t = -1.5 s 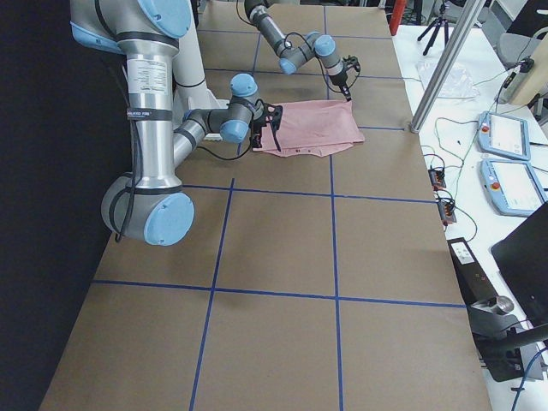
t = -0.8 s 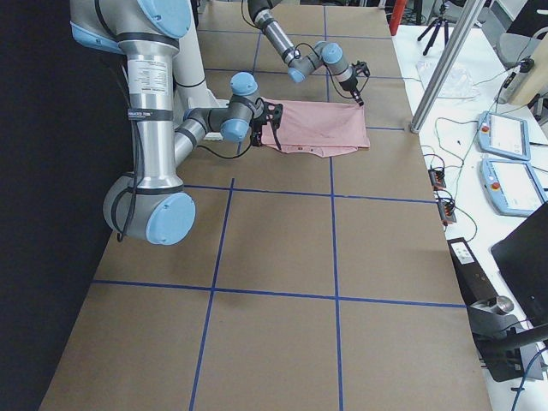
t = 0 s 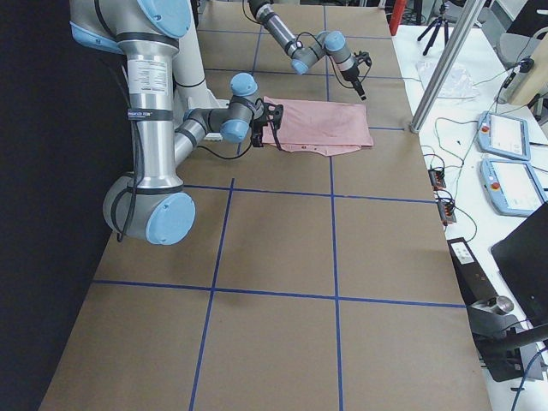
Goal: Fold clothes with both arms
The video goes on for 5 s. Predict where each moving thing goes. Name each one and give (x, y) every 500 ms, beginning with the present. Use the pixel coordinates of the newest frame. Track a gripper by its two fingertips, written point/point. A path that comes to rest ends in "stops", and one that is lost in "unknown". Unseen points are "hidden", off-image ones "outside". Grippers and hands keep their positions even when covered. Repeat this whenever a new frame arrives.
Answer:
robot's left gripper: (358, 93)/(362, 101) (327, 81)/(334, 87) (285, 89)/(295, 96) (267, 96)/(277, 103) (263, 97)/(272, 104) (262, 99)/(269, 105) (261, 100)/(267, 105) (263, 101)/(263, 101) (260, 94)/(260, 94) stops

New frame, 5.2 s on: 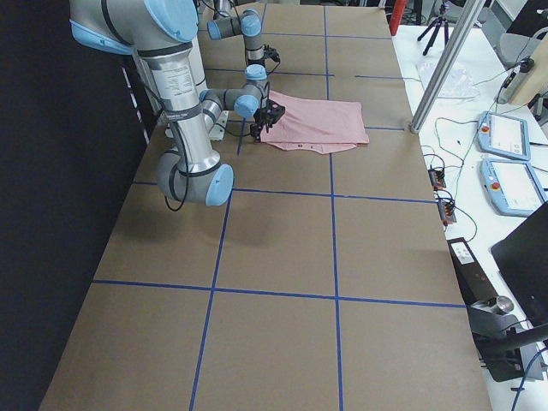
pink shirt: (313, 123) (313, 123) (313, 123) (313, 123) (312, 123) (307, 122) (297, 122) (293, 123) (299, 125) (305, 127) (311, 128)
robot's left gripper: (260, 94)/(260, 94) (260, 94)/(260, 94) (260, 94)/(260, 94) (260, 94)/(260, 94) (260, 94)/(260, 94) (257, 91)/(257, 92) (240, 85)/(240, 86) (241, 83)/(241, 84) (265, 84)/(265, 84) (277, 85)/(277, 85) (312, 90)/(312, 90)
robot's right gripper: (270, 128)/(259, 141) (270, 132)/(260, 144) (270, 134)/(261, 143) (266, 138)/(265, 138) (265, 134)/(265, 135) (261, 130)/(261, 130) (248, 119)/(247, 119) (252, 116)/(252, 117) (270, 119)/(270, 120) (290, 120)/(289, 120) (327, 127)/(327, 127)

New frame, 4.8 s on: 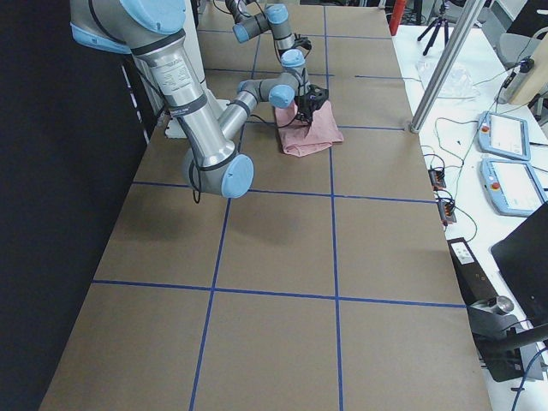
pink shirt: (308, 128) (314, 128) (319, 127) (324, 126) stops
robot's left gripper: (295, 88)/(295, 88) (332, 88)/(332, 89) (342, 77)/(349, 82) (343, 63)/(350, 69) (340, 28)/(341, 37) outside/(331, 6) outside/(314, 1) outside/(310, 5) stops
robot's right gripper: (310, 123)/(309, 123) (348, 132)/(347, 133) (371, 129)/(364, 142) (386, 151)/(383, 169) (377, 196)/(383, 217) (345, 225)/(352, 252) (334, 223)/(340, 252) (321, 240)/(324, 269) (314, 250)/(316, 280) (313, 255)/(313, 284) (313, 255)/(313, 285)

